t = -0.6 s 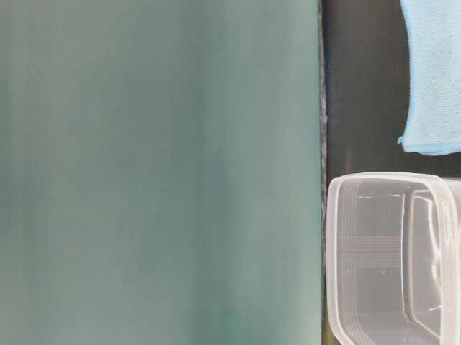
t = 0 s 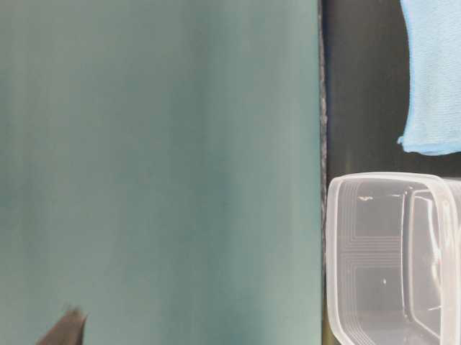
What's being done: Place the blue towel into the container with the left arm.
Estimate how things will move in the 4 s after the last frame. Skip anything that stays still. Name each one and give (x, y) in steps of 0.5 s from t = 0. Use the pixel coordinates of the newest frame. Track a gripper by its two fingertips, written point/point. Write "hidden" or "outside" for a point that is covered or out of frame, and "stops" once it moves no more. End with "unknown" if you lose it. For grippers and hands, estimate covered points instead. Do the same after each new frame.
blue towel: (435, 76) (435, 76) (435, 76) (413, 75) (386, 74) (358, 74) (322, 170) (287, 264) (376, 262)
black robot gripper: (81, 310)/(71, 308) (193, 201)/(181, 206) (305, 92)/(292, 104) (327, 58)/(317, 69) (327, 44)/(320, 51) (326, 31)/(322, 34) (292, 153)/(288, 153) (259, 272)/(255, 270) (279, 269)/(264, 262)

